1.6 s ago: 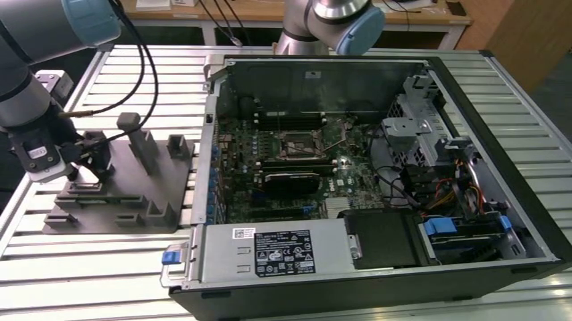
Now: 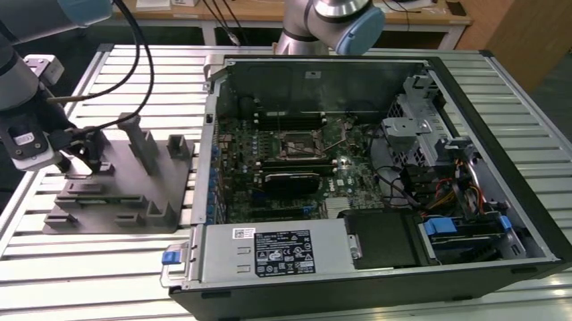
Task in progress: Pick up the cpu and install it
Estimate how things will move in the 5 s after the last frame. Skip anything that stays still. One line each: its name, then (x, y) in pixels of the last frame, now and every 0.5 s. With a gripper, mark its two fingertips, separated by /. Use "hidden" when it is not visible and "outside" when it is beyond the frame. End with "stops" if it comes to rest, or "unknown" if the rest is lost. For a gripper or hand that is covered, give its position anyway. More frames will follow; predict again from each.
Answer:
silver square CPU: (79, 168) (76, 165) (73, 162) (71, 158) (69, 155) (67, 152) (64, 149) (61, 145) (56, 140) (52, 136) (47, 131)
gripper: (100, 172)/(75, 172) (99, 170)/(73, 170) (97, 167)/(71, 167) (94, 164)/(68, 164) (92, 162)/(66, 161) (90, 159)/(63, 159) (88, 156)/(61, 156) (85, 152)/(57, 152) (82, 148)/(53, 148) (78, 143)/(49, 143) (75, 139)/(46, 139)

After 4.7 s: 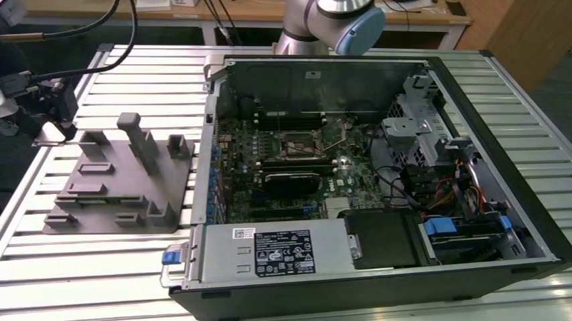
silver square CPU: (50, 134) (46, 129) (40, 123) (34, 116) (29, 110) (23, 103) (18, 97) (14, 92) (16, 92) (18, 92) (24, 92)
gripper: (77, 142)/(48, 141) (74, 137)/(44, 137) (69, 132)/(39, 131) (64, 125)/(33, 124) (59, 118)/(27, 118) (55, 113)/(23, 113) (51, 107)/(18, 107) (47, 103)/(14, 102) (47, 103)/(13, 102) (50, 102)/(16, 102) (57, 102)/(23, 102)

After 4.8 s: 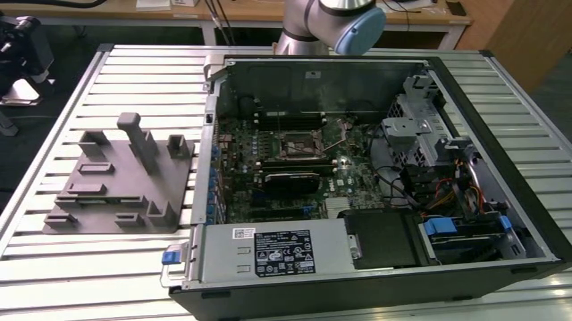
silver square CPU: (20, 92) (30, 92) (40, 92) (49, 91) (59, 91) (69, 91) (79, 91) (88, 90) (98, 90) (107, 90) (120, 90)
gripper: (54, 102)/(20, 102) (63, 102)/(29, 102) (72, 102)/(39, 102) (80, 102)/(47, 102) (88, 102)/(55, 102) (98, 102)/(65, 102) (106, 102)/(73, 102) (116, 102)/(83, 101) (124, 102)/(91, 101) (134, 102)/(102, 101) (146, 102)/(113, 101)

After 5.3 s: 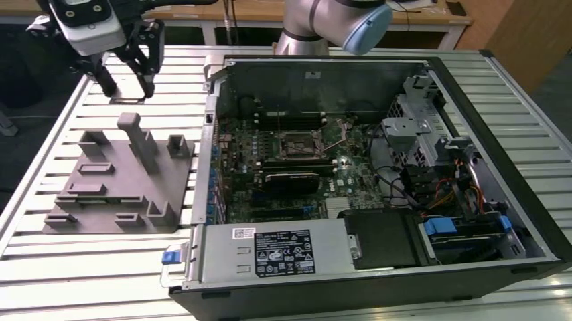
silver square CPU: (128, 90) (141, 90) (156, 90) (170, 90) (185, 90) (201, 89) (217, 89) (234, 89) (250, 89) (266, 88) (283, 88)
gripper: (153, 102)/(121, 101) (166, 102)/(134, 101) (180, 101)/(148, 101) (193, 101)/(161, 101) (207, 101)/(176, 101) (222, 101)/(191, 101) (237, 101)/(206, 100) (252, 101)/(222, 100) (268, 101)/(237, 100) (283, 101)/(253, 100) (299, 100)/(269, 100)

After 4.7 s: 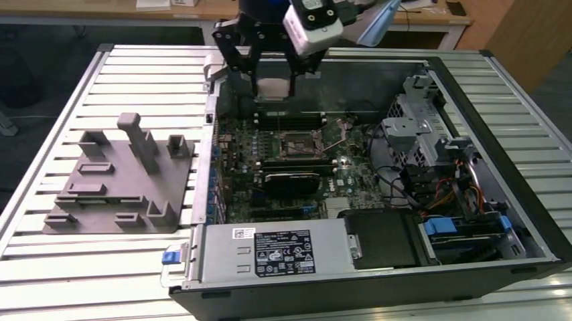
silver square CPU: (273, 88) (287, 88) (292, 88) (298, 91) (303, 94) (304, 99) (305, 103) (307, 107) (307, 110) (308, 112) (309, 115)
gripper: (289, 101)/(259, 100) (304, 100)/(274, 100) (308, 100)/(278, 100) (310, 102)/(280, 101) (319, 106)/(289, 105) (321, 110)/(293, 109) (320, 114)/(292, 113) (319, 117)/(292, 116) (319, 119)/(292, 118) (320, 121)/(293, 120) (321, 124)/(295, 123)

